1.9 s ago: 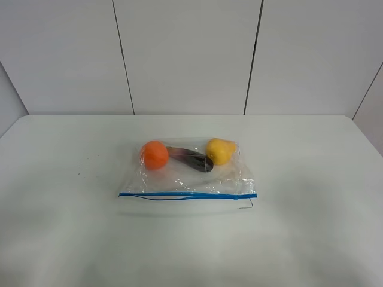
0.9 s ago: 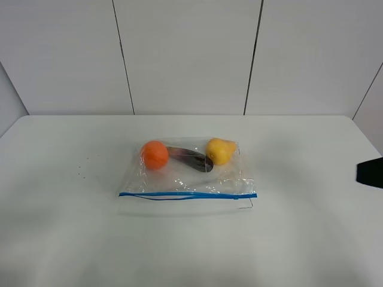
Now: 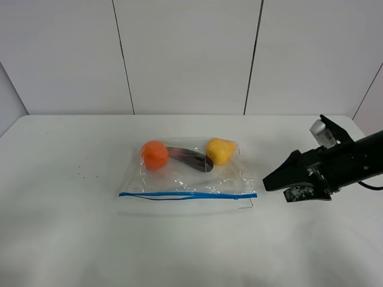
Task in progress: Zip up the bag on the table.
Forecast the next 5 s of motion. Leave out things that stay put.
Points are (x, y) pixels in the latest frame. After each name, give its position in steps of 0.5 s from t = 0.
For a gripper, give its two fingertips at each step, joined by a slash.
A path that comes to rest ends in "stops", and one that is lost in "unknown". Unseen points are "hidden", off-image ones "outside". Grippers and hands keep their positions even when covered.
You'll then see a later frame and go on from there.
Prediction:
clear zip bag with blue zipper: (188, 170) (188, 170) (188, 170) (188, 170) (188, 170) (187, 169) (186, 167) (185, 166) (185, 162) (187, 157) (189, 155)
orange: (154, 155) (154, 155) (154, 155) (154, 155) (154, 155) (154, 154) (154, 152) (154, 151) (155, 151) (161, 149) (165, 148)
yellow pear: (220, 151) (220, 151) (220, 151) (220, 151) (220, 151) (220, 151) (220, 151) (221, 153) (222, 155) (228, 160) (231, 163)
right gripper: (264, 185)/(285, 196) (269, 175)/(287, 190) (274, 166)/(289, 185) (261, 170)/(276, 189) (235, 172)/(251, 190) (232, 173)/(243, 187) (234, 177)/(240, 185) (236, 181)/(238, 184) (234, 175)/(237, 178) (237, 164)/(240, 168) (239, 158)/(241, 162)

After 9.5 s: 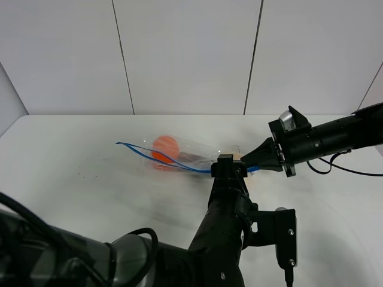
left gripper: (226, 155)/(233, 169) (216, 142)/(225, 162) (220, 143)/(223, 150) (217, 141)/(219, 143) (223, 137)/(225, 139) (226, 136)/(228, 137) (226, 135)/(228, 136) (226, 136)/(228, 137) (215, 144)/(216, 146) (199, 142)/(201, 143) (184, 138)/(186, 139)

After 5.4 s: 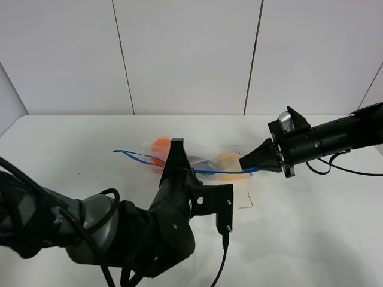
left gripper: (177, 139)/(178, 140) (153, 128)/(155, 129) (127, 135)/(129, 136) (123, 135)/(125, 136) (116, 131)/(118, 132) (110, 129)/(112, 130) (105, 129)/(109, 132) (95, 129)/(109, 141) (84, 123)/(99, 131) (82, 120)/(96, 124) outside

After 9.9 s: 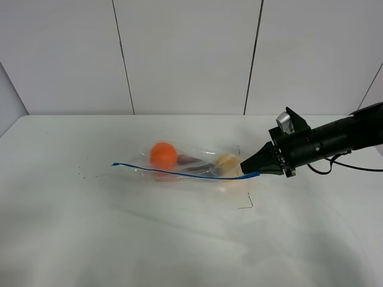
clear zip bag with blue zipper: (187, 163) (187, 164) (187, 170) (189, 185) stops
purple eggplant: (196, 166) (197, 166) (198, 169) (198, 175) stops
yellow pear: (230, 167) (230, 168) (231, 170) (232, 175) stops
right gripper: (241, 166)/(242, 170) (240, 166)/(243, 171) (235, 157)/(250, 175) (253, 170)/(280, 180) (305, 146)/(347, 146) (317, 131)/(362, 120) outside outside outside outside outside

